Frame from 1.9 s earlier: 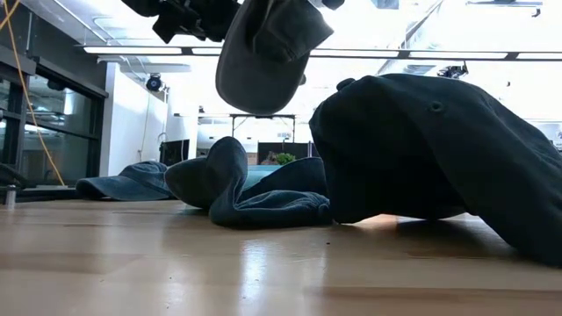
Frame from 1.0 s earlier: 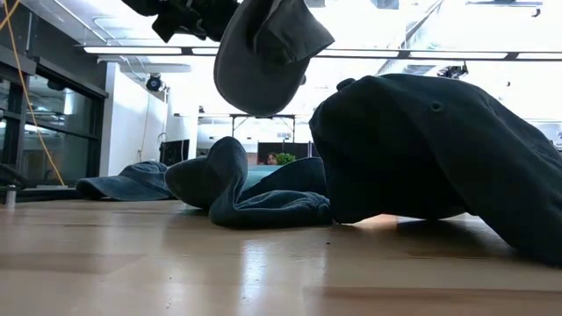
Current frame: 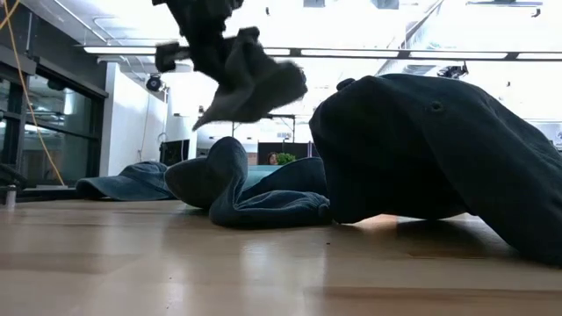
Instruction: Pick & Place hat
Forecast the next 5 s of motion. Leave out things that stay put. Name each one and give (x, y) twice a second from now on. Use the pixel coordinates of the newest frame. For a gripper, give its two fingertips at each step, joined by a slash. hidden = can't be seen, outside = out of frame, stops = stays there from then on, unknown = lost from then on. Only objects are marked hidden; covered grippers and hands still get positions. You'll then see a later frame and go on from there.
gray baseball cap: (252, 83) (252, 125) (250, 156) (251, 162) (259, 162) (272, 154) stops
robot's left gripper: (235, 90)/(234, 91) (236, 137)/(235, 138) (228, 144)/(227, 144) (235, 160)/(233, 161) (248, 156)/(243, 157) (263, 149)/(250, 155) (261, 139)/(239, 149) (251, 110)/(232, 123) (225, 99)/(227, 89) (229, 101)/(235, 81) (207, 64)/(212, 32)
robot's right gripper: outside (364, 10)/(374, 11) (375, 23)/(383, 21) (378, 33)/(386, 31) (379, 33)/(386, 31) (380, 34)/(387, 32) (380, 36)/(387, 35) (352, 51)/(358, 54) (324, 89)/(334, 97) (331, 116)/(331, 116) (319, 142)/(319, 142)

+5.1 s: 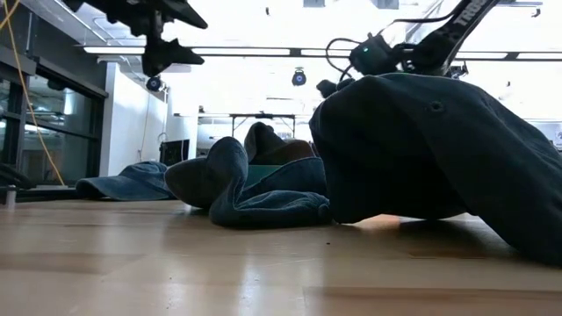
gray baseball cap: (274, 153) (272, 154) (262, 154) (257, 154) (257, 153) (257, 153) (252, 154) (247, 155) (242, 156) stops
robot's left gripper: (203, 62)/(207, 28) (193, 55)/(194, 17) stops
robot's right gripper: (315, 146)/(315, 146) (297, 154)/(297, 154) (284, 147)/(284, 147) (273, 144)/(273, 144) (279, 135)/(279, 135) (315, 149)/(315, 149) (306, 155)/(306, 155) (286, 152)/(286, 152) (268, 154)/(268, 154) (267, 179)/(267, 179) (268, 157)/(268, 157)

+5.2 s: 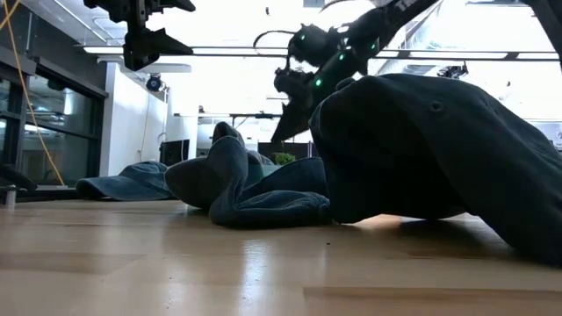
dark navy baseball cap: (436, 160) (436, 160) (436, 160) (436, 160) (436, 160) (436, 160) (436, 160) (436, 160) (436, 162) (440, 172) (444, 182)
robot's left gripper: (191, 53)/(193, 13) (192, 53)/(193, 13) (192, 52)/(192, 12) (187, 47)/(181, 4) (180, 45)/outside (175, 43)/outside (169, 51)/(155, 4) (165, 53)/(151, 6) (163, 53)/(147, 6) stops
robot's right gripper: (272, 140)/(272, 140) (308, 83)/(308, 83) (373, 56)/(370, 62) outside/(409, 30) outside/(453, 32) (480, 100)/(454, 109) (410, 39)/(411, 84) (374, 39)/(383, 79) (359, 81)/(372, 113) (348, 105)/(364, 129) (349, 179)/(367, 188)

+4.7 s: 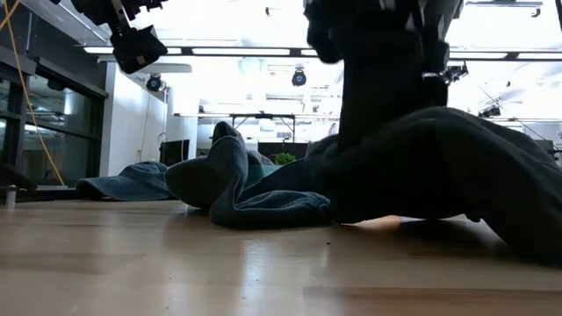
dark navy baseball cap: (442, 177) (445, 185) (441, 162) (445, 123) (457, 96) (430, 92) (382, 105) (357, 111) (338, 122) (320, 135) (332, 164)
robot's left gripper: (163, 53)/(147, 6) (161, 54)/(145, 7) (161, 54)/(145, 7) (161, 54)/(145, 6) (162, 53)/(145, 6) (162, 53)/(145, 7) (163, 55)/(149, 8) (173, 61)/(168, 18) (174, 65)/(175, 23) stops
robot's right gripper: (349, 145)/(366, 162) (356, 185)/(368, 191) (375, 170)/(375, 170) (392, 50)/(392, 50) (413, 9)/(413, 10) (402, 21)/(402, 21) (360, 54)/(360, 54) (340, 66)/(340, 66) (335, 84)/(335, 84) (330, 102)/(330, 102) (341, 144)/(341, 144)

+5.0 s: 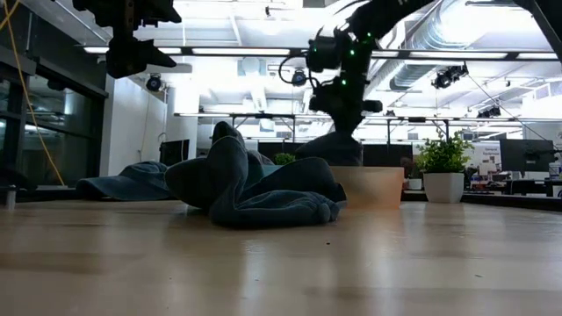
dark navy baseball cap: (332, 164) (334, 167) (334, 170) (338, 176) (342, 181) stops
robot's left gripper: (174, 66)/(179, 25) (173, 66)/(179, 25) (174, 68)/(181, 27) (175, 69)/(183, 29) (175, 69)/(184, 30) (177, 70)/(186, 32) (176, 70)/(185, 31) (176, 70)/(185, 32) (178, 72)/(188, 34) (180, 74)/(191, 38) (182, 74)/(192, 41)
robot's right gripper: (341, 144)/(341, 144) (344, 149)/(344, 149) (337, 155)/(337, 155) (335, 167)/(335, 167) (337, 180)/(337, 180) (335, 180)/(336, 180) (330, 179)/(338, 179) (331, 153)/(339, 153) (329, 111)/(337, 114) (322, 52)/(325, 61) (335, 34)/(334, 38)

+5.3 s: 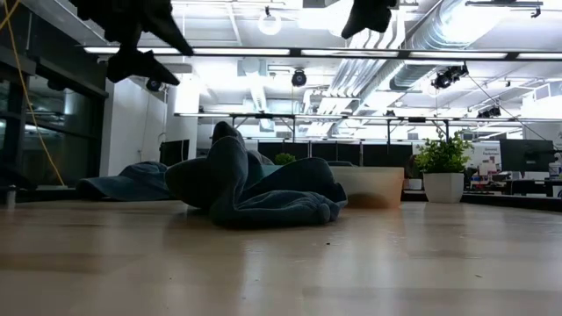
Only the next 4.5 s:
robot's left gripper: (180, 83)/(193, 56) (130, 105)/(155, 89) (108, 119)/(139, 106) (98, 161)/(127, 143) (76, 177)/(109, 161) (74, 185)/(106, 169) (80, 190)/(111, 175) (89, 193)/(118, 178) (110, 188)/(129, 176) (126, 175)/(127, 175)
robot's right gripper: (344, 36)/(344, 36) (348, 71)/(348, 71) (347, 77)/(347, 77) (348, 75)/(348, 75) (347, 73)/(347, 73) (346, 57)/(346, 57) stops

